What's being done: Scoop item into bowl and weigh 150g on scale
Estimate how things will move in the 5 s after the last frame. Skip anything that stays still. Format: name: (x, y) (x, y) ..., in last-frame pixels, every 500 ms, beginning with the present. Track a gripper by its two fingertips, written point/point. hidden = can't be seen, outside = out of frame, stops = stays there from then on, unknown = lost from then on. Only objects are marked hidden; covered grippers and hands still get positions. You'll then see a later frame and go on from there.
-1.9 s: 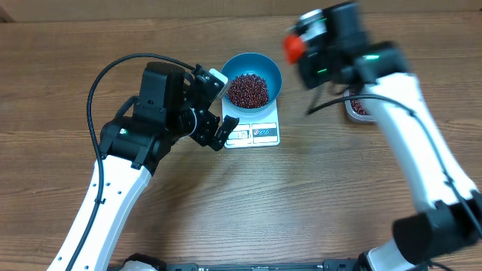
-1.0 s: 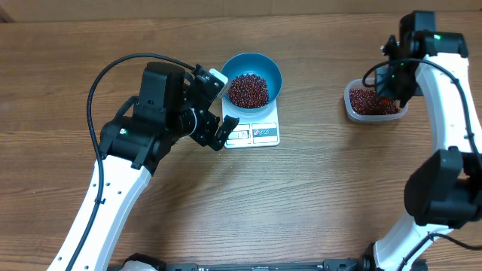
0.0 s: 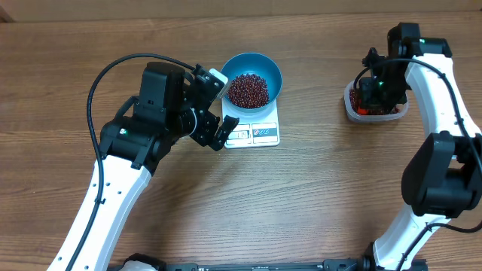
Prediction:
orange measuring scoop: (366, 107) (365, 102) (365, 102) (368, 102) (371, 102) (372, 97) (351, 83) (298, 69) (269, 75) stops
robot's right gripper: (362, 107)/(362, 107) (367, 106)/(367, 106) (369, 106)/(370, 106) (373, 110)/(373, 110) (383, 108)/(383, 108) (389, 107)/(389, 107) (372, 96)/(372, 96) (300, 75)/(300, 75) (276, 86)/(276, 86) (279, 85)/(279, 85) (275, 85)/(275, 85)

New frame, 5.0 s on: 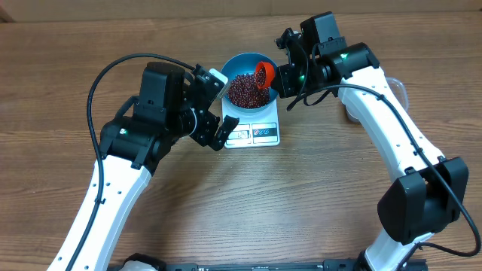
orange measuring scoop: (267, 76) (262, 76) (262, 75) (262, 74) (262, 75) (263, 77) (264, 75) (263, 75) (260, 77) (259, 78) (258, 81)

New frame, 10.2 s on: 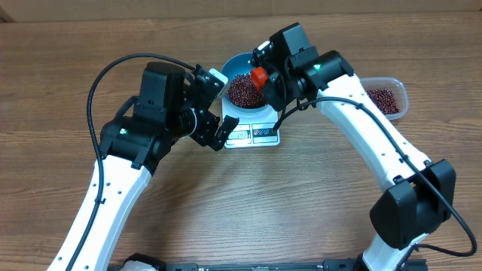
orange measuring scoop: (259, 78) (336, 55) (370, 79) (372, 84) hidden hidden hidden (373, 97) (340, 88) (306, 78) (271, 68)
robot's right gripper: (272, 90)/(272, 90) (353, 67)/(353, 67) (372, 92)/(372, 92) (374, 99)/(374, 99) (368, 108)/(368, 108) (358, 109)/(358, 109) (367, 106)/(367, 106) (380, 106)/(380, 106) (379, 100)/(379, 100) (323, 76)/(323, 76) (284, 81)/(284, 81)

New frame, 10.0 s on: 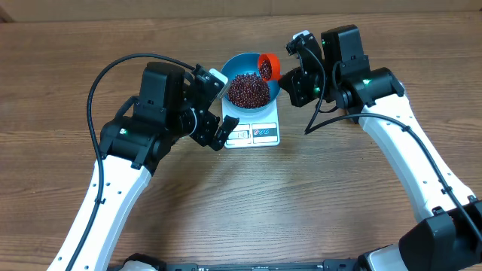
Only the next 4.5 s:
orange measuring scoop: (270, 69) (270, 69) (281, 65) (307, 63) (375, 73) (392, 87) (381, 84) hidden hidden (373, 102)
robot's right gripper: (282, 82)/(283, 82) (283, 82)/(283, 82) (282, 83)/(282, 83) (318, 74)/(318, 74) (388, 88)/(388, 88) (400, 100)/(400, 100) (383, 100)/(383, 100) (383, 101)/(383, 101) (389, 101)/(390, 101) (380, 101)/(380, 101)

